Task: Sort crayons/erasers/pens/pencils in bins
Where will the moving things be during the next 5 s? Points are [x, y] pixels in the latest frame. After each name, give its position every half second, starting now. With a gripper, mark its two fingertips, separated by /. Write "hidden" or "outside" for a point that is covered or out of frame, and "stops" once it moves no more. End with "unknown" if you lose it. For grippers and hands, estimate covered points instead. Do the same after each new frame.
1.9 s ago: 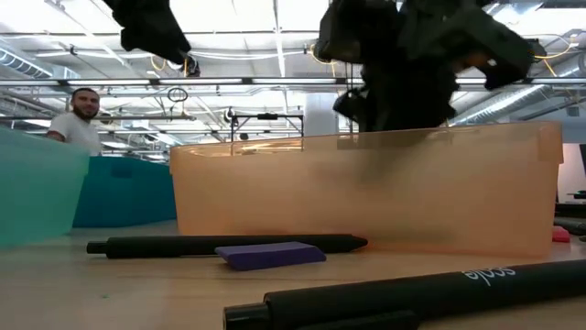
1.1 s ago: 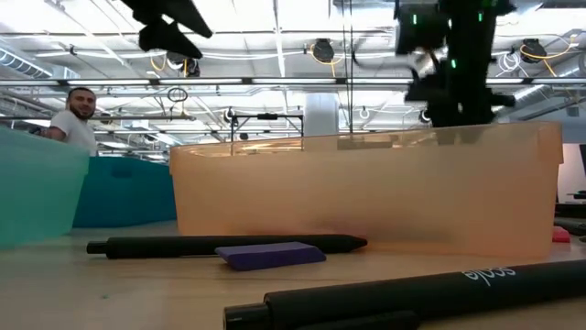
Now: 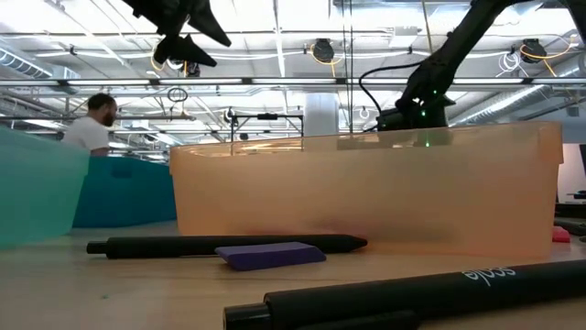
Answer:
translucent orange bin: [368, 191] [368, 191] [368, 191] [368, 191] [368, 191] [368, 191] [366, 191] [375, 191] [383, 191] stops
black pen: hidden hidden hidden [366, 204] [377, 216] [409, 236] [426, 243] hidden hidden hidden hidden
dark eraser: hidden hidden hidden hidden hidden hidden hidden [312, 113] [287, 72] [277, 59] [270, 53]
robot's left gripper: [217, 64]/[230, 45] [212, 70]/[226, 53] [201, 54]/[208, 33] [193, 19]/outside [184, 23]/outside [181, 30]/outside [181, 31]/outside [181, 34]/outside [221, 55]/[235, 12] [266, 80]/[284, 42] [273, 63]/[275, 60]
robot's right gripper: [441, 217]/[449, 214] [439, 217]/[440, 217] [384, 125]/[384, 126] [344, 119]/[343, 121] [351, 162]/[347, 165] [357, 217]/[347, 218] [379, 252]/[371, 250] [353, 190]/[346, 190] [287, 66]/[288, 67] [275, 51]/[277, 52] [268, 42]/[271, 44]

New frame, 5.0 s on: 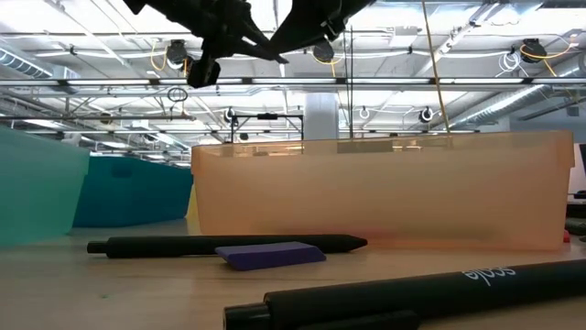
dark eraser: [270, 53] [146, 115] hidden hidden hidden hidden hidden hidden hidden hidden hidden
red eraser: hidden hidden hidden hidden hidden hidden [237, 95] [243, 64] [213, 79] [137, 125] [103, 146]
robot's left gripper: [273, 63]/[275, 60] [111, 114]/[112, 113] [74, 177]/[76, 177] [55, 165]/[63, 159] [72, 158]/[76, 151] [117, 142]/[128, 126] [205, 104]/[219, 65] [246, 75]/[251, 41] [248, 60]/[249, 57] [163, 119]/[164, 118] [105, 166]/[105, 166]
robot's right gripper: [268, 42]/[271, 44] [305, 60]/[311, 68] [237, 116]/[253, 121] [241, 202]/[258, 204] [265, 222]/[276, 220] [258, 189]/[261, 188] [248, 70]/[249, 70] [250, 57]/[252, 58] [252, 57]/[253, 57] [321, 62]/[328, 65] [434, 186]/[448, 182]

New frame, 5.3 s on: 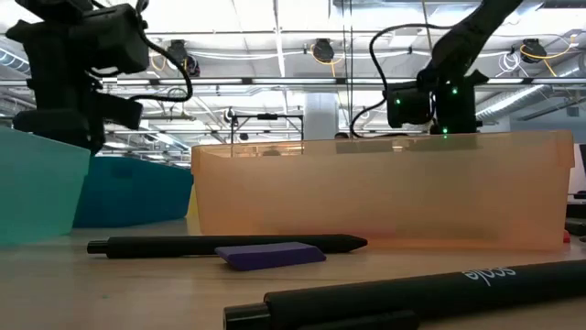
pink eraser: hidden hidden hidden hidden hidden [316, 115] [313, 110] [279, 110] [227, 111] hidden hidden
robot's left gripper: [85, 200]/[85, 200] [83, 196]/[78, 198] [146, 157]/[150, 150] [213, 131]/[223, 103] [247, 130]/[259, 98] [312, 114]/[322, 82] [314, 107]/[319, 91] [308, 109]/[309, 107] [160, 122]/[162, 121] [112, 197]/[119, 193] [87, 200]/[111, 187]
robot's right gripper: [455, 212]/[471, 207] [449, 213]/[468, 213] [434, 212]/[452, 213] [439, 216]/[446, 216] [347, 124]/[350, 127] [309, 106]/[311, 109] [310, 103]/[312, 105] [310, 99]/[313, 103] [377, 127]/[383, 128] [416, 180]/[426, 176] [454, 211]/[469, 208]

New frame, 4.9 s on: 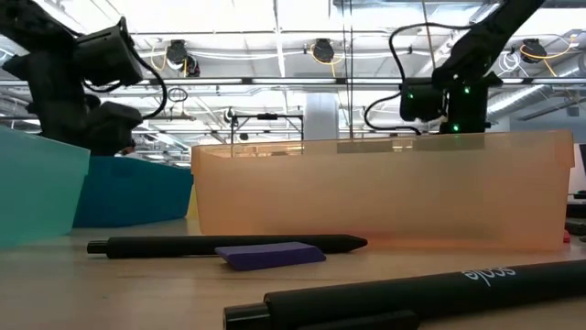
green eraser: hidden hidden hidden hidden [297, 23] [284, 8] [283, 7] [196, 60] [87, 126] hidden hidden
robot's left gripper: [86, 211]/[108, 199] [115, 128]/[135, 116] [128, 129]/[148, 113] [221, 89]/[227, 64] [271, 11]/outside outside outside [277, 16]/[276, 14] [111, 131]/[111, 131] [96, 202]/[94, 203] [120, 207]/[116, 213]
robot's right gripper: [452, 208]/[467, 205] [466, 214]/[476, 214] [465, 215]/[467, 215] [341, 104]/[341, 105] [292, 16]/[292, 17] [278, 11]/[278, 12] [278, 2]/[278, 4] [281, 8]/[284, 23] [335, 76]/[340, 89] [365, 88]/[363, 98] [507, 75]/[477, 93]

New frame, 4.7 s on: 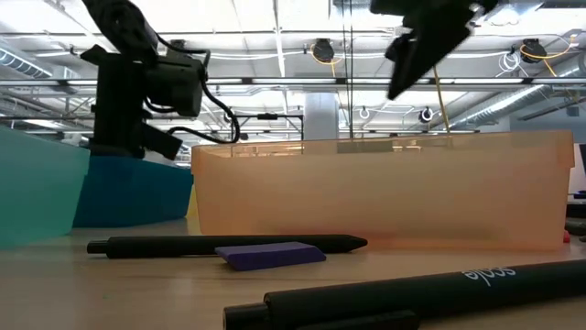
translucent orange bin: [383, 191] [383, 191] [346, 191] [309, 192] [302, 192] stops
red eraser: [550, 234] [550, 234] [550, 234] [550, 234] [553, 234] [556, 235] [539, 202] [448, 61] [358, 39] [337, 39] [336, 43]
robot's left gripper: [114, 213]/[113, 213] [113, 190]/[109, 196] [129, 139]/[131, 134] [127, 128]/[127, 121] [122, 126]/[122, 118] [131, 121]/[134, 109] [179, 88]/[186, 68] [218, 62]/[226, 33] [285, 54]/[289, 5] [324, 56]/[330, 18] [336, 50]/[338, 43]
robot's right gripper: [402, 84]/[391, 95] [584, 72]/[539, 97] [536, 171]/[509, 184] [508, 147]/[475, 160] outside/[516, 217] outside/[557, 241] [578, 229]/[545, 226] [425, 36]/[411, 38] [340, 30]/[338, 31] [336, 41]/[335, 41] [336, 42]/[336, 42]

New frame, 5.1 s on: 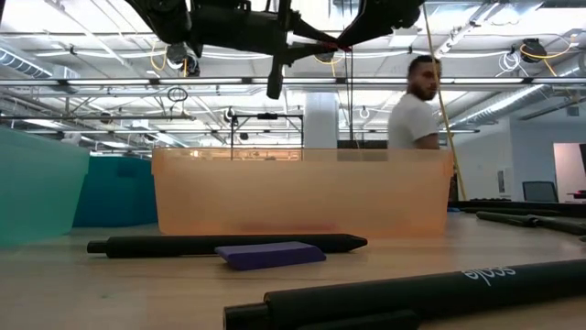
red eraser: [336, 44] [264, 84] [137, 151] hidden hidden hidden hidden hidden hidden hidden hidden
blue eraser: [449, 210] [449, 210] [449, 210] [449, 210] [449, 210] [449, 210] [449, 210] [412, 150] [376, 121] [340, 92] [330, 86]
robot's left gripper: [336, 48]/[337, 45] [262, 75]/[263, 74] [140, 153]/[141, 152] [101, 199]/[106, 198] [95, 183]/[120, 169] [132, 117]/[152, 93] [179, 60]/[189, 31] [229, 96]/[238, 68] [301, 103]/[308, 74] [331, 98]/[338, 69] [330, 87]/[330, 85]
robot's right gripper: [337, 43]/[336, 42] [347, 45]/[348, 51] [351, 104]/[357, 107] [385, 146]/[394, 146] [431, 195]/[445, 193] [440, 211]/[451, 211] [454, 221]/[458, 220] [415, 153]/[417, 153] [362, 104]/[362, 106] [334, 87]/[335, 89] [328, 82]/[330, 85]

